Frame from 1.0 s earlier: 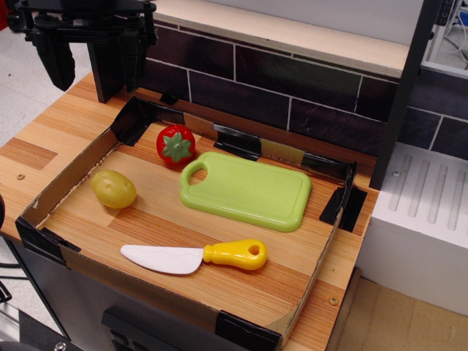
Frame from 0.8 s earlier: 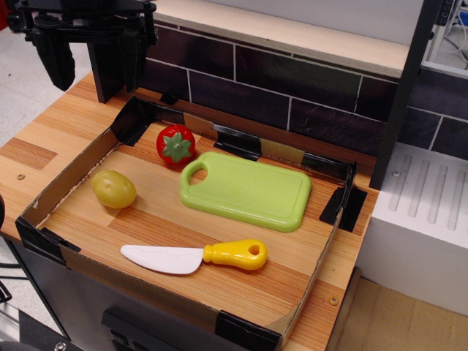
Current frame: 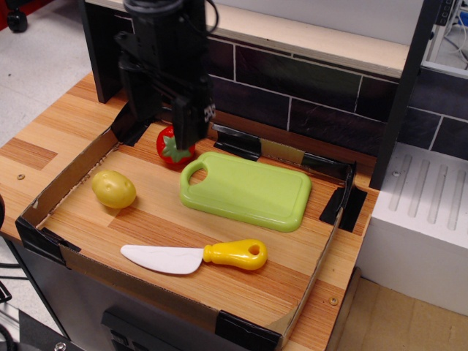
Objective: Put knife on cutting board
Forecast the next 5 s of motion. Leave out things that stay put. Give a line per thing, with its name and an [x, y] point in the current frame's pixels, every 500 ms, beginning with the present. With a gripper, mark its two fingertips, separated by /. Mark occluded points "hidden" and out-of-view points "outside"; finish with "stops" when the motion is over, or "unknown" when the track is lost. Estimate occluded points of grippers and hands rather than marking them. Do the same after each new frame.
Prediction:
toy knife with yellow handle: [196, 257] [196, 257] [196, 257] [196, 257] [196, 257] [199, 253] [204, 247] [220, 228] [237, 208] [237, 195] [238, 181]
black robot gripper: [145, 123]/[185, 148] [169, 150]/[182, 190] [207, 183]/[179, 222] [216, 203]/[192, 246] [230, 233]/[209, 277] [233, 240]/[219, 274] [233, 246]/[226, 263] [250, 223]/[245, 241] [268, 200]/[264, 218] [267, 187]/[264, 203] [266, 173]/[263, 189]

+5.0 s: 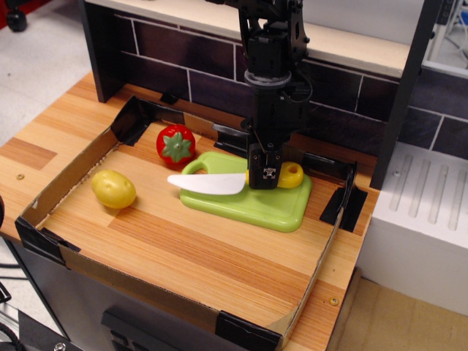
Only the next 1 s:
black robot gripper: [266, 173]/[263, 189] [263, 169]/[263, 195] [257, 154]/[257, 181]

